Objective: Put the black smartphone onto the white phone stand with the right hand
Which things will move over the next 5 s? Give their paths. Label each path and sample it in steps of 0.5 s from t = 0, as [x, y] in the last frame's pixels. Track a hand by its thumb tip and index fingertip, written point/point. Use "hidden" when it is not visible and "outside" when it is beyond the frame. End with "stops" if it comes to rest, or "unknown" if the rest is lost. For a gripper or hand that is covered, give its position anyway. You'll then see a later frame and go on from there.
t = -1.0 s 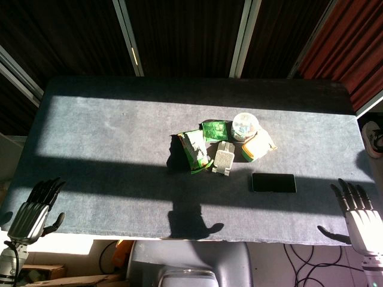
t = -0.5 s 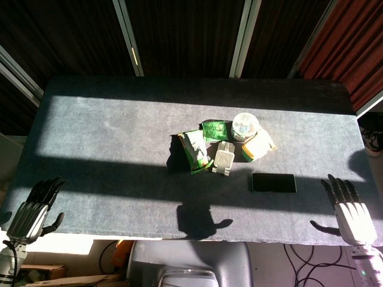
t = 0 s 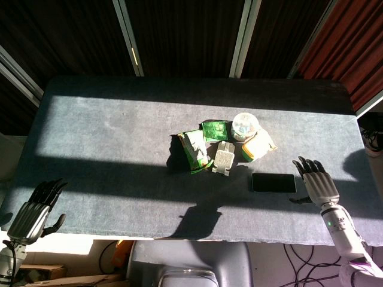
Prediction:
black smartphone: [274, 183] [274, 183] [274, 183] [273, 182] [274, 182] [275, 183] [276, 182] [286, 169] [275, 154] [245, 142] [233, 149]
left robot hand: [64, 214]/[68, 182] [65, 215]/[68, 183] [64, 214]/[68, 183] [63, 214]/[66, 182] [63, 215]/[66, 182] [62, 215]/[65, 182] [60, 215]/[63, 182] [61, 215]/[63, 183] [60, 215]/[63, 183] [56, 213]/[57, 181] [54, 213]/[56, 181]
right robot hand: [290, 199]/[293, 161] [276, 195]/[276, 168] [274, 194]/[274, 169] [272, 194]/[272, 170] [271, 194]/[273, 171] [272, 195]/[274, 172] [274, 194]/[274, 170] [284, 181]/[279, 159] [277, 163]/[263, 143] [256, 145]/[228, 128] [245, 152]/[215, 138]

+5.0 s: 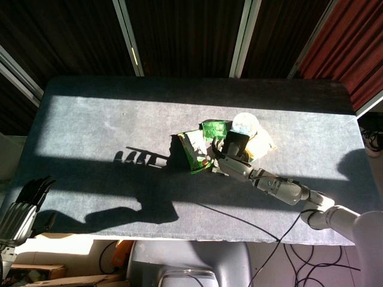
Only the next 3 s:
black smartphone: [233, 149] [228, 151] stops
right robot hand: [245, 152]/[215, 138] [240, 154]/[209, 141] [238, 157]/[209, 143] [238, 157]/[208, 143] [239, 158]/[208, 144] [239, 157]/[206, 148] [239, 158]/[203, 152]

